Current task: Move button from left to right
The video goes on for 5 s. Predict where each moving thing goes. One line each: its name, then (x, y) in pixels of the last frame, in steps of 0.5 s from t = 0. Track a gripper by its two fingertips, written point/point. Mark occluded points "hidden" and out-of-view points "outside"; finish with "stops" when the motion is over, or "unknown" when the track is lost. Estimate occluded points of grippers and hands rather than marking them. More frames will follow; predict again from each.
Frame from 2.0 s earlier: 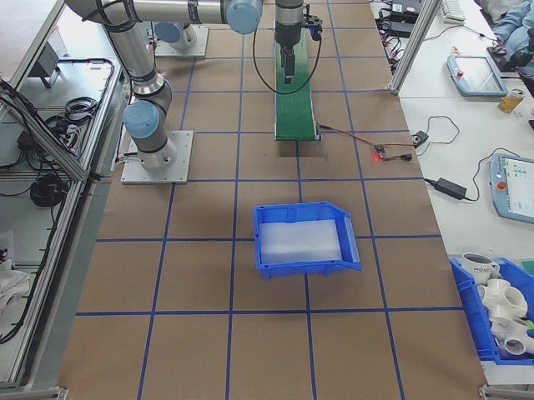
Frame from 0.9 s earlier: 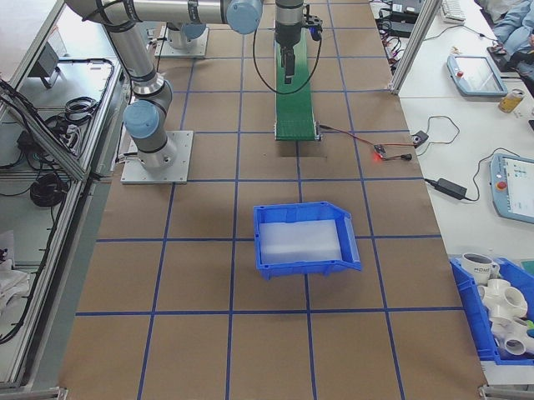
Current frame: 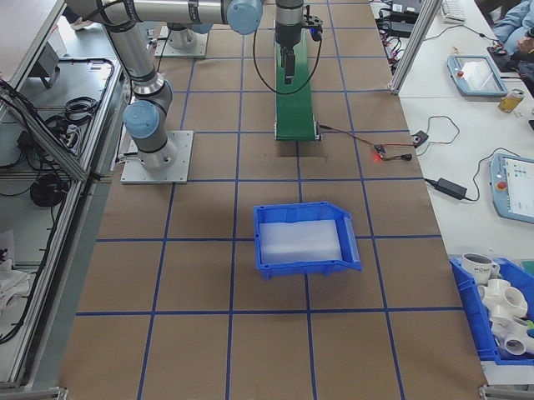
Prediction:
robot's left gripper: outside outside outside outside outside outside outside outside (293, 11)/(293, 11) (293, 18)/(293, 19) (294, 14)/(293, 22)

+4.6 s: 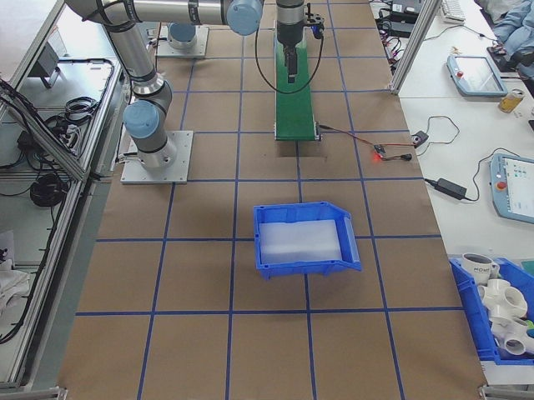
green push button with white base: hidden hidden hidden hidden hidden hidden hidden hidden (293, 72) (294, 78) (295, 86)
robot's left gripper: (293, 18)/(293, 20) (294, 14)/(293, 22) (295, 8)/(294, 17) outside/(287, 1) outside outside outside stops
robot's right gripper: (289, 67)/(291, 83) (290, 67)/(292, 82) (290, 67)/(292, 83) (290, 67)/(293, 82) (292, 71)/(294, 87) (293, 73)/(295, 90) (297, 73)/(298, 91) (300, 68)/(300, 87) (299, 61)/(297, 79) (295, 63)/(295, 79) (298, 79)/(299, 93)

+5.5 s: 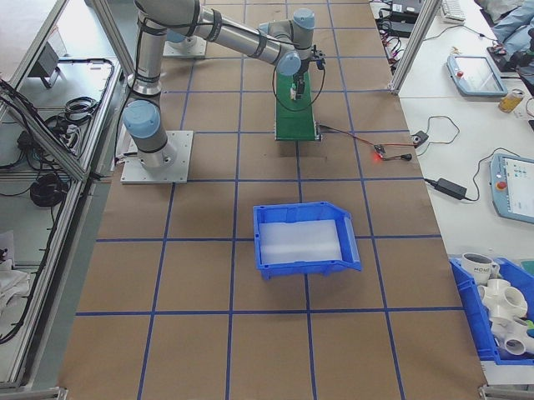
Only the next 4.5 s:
green push button with white base: (295, 93) (303, 102) (310, 126) (315, 165) (311, 191) (308, 216) (305, 241) stops
robot's right gripper: (298, 94)/(298, 95) (301, 103)/(301, 103) (318, 125)/(318, 125) (317, 164)/(318, 165) (312, 215)/(313, 216) (301, 232)/(316, 243) (295, 229)/(316, 245) (282, 186)/(305, 202) (280, 121)/(296, 140) (284, 67)/(293, 85)

